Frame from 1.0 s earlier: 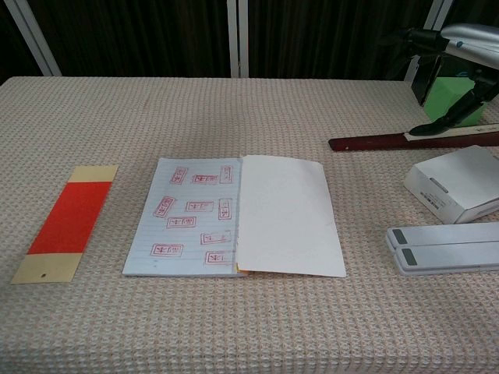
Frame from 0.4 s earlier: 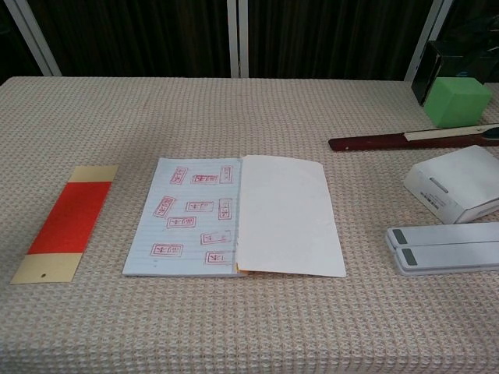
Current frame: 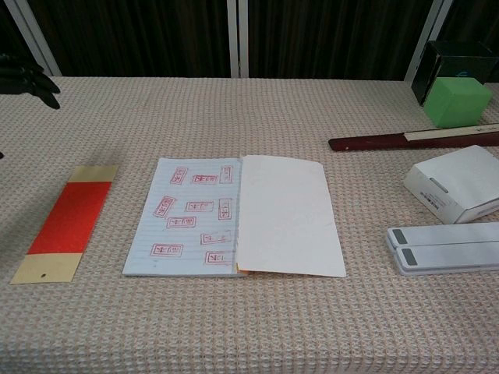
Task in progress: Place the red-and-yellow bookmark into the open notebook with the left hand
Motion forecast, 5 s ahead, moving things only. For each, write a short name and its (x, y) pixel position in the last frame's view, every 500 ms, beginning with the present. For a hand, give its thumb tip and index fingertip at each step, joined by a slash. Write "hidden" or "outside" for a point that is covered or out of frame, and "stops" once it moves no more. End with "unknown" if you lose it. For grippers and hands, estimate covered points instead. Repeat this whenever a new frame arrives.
red-and-yellow bookmark: (69, 221) (69, 221) (69, 221) (69, 221) (66, 221) (65, 206) (131, 192) (189, 209) (211, 207) (202, 208) (202, 212)
left robot hand: (2, 156)/(58, 108) (23, 209)/(90, 172) (37, 230)/(108, 193) (39, 230)/(108, 202) (37, 231)/(102, 206) (37, 217)/(101, 189) (105, 202)/(165, 175) (165, 216)/(218, 191) (186, 213)/(239, 188) (175, 214)/(231, 190) (174, 213)/(233, 186)

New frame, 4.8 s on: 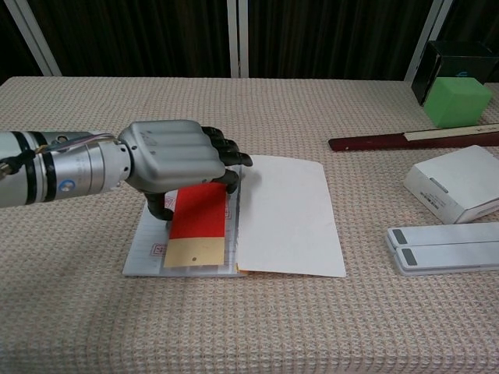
red-and-yellow bookmark: (200, 210) (205, 214) (206, 214) (206, 214) (213, 215) (221, 215) (227, 214) (228, 214) (228, 214) (227, 213) (225, 210)
open notebook: (237, 216) (237, 216) (237, 216) (237, 216) (237, 216) (240, 216) (246, 216) stops
left robot hand: (173, 216)/(229, 192) (175, 209)/(238, 176) (180, 202)/(239, 165) (184, 202)/(241, 167) (191, 203)/(248, 170) (199, 201)/(257, 169) (203, 200)/(264, 162) (205, 233)/(274, 189) (218, 274)/(291, 230) (224, 279)/(294, 235) (215, 267)/(284, 220)

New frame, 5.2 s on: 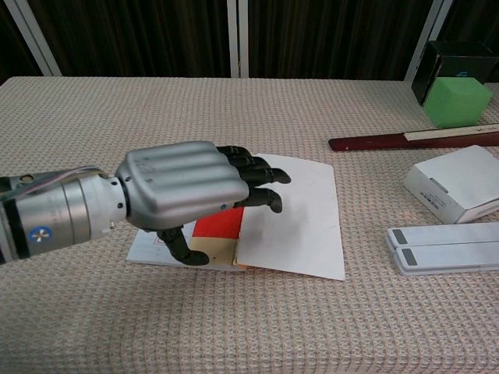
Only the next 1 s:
left robot hand: (208, 260)/(278, 212) (55, 111)/(90, 43) outside

